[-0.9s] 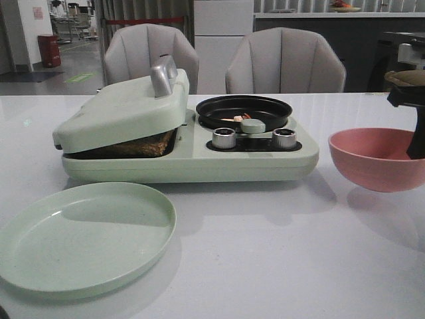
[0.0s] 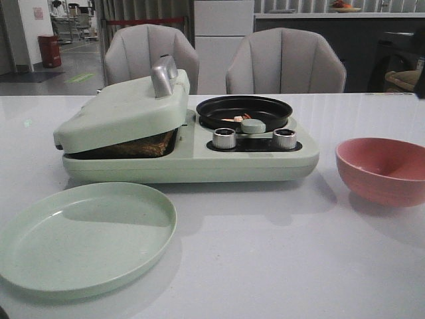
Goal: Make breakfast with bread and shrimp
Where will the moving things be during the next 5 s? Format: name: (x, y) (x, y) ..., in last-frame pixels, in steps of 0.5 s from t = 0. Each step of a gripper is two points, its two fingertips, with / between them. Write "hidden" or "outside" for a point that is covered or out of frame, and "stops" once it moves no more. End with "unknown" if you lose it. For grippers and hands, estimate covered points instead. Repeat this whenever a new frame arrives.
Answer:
robot's right gripper: (423, 92)/outside outside outside outside outside outside outside outside outside outside outside

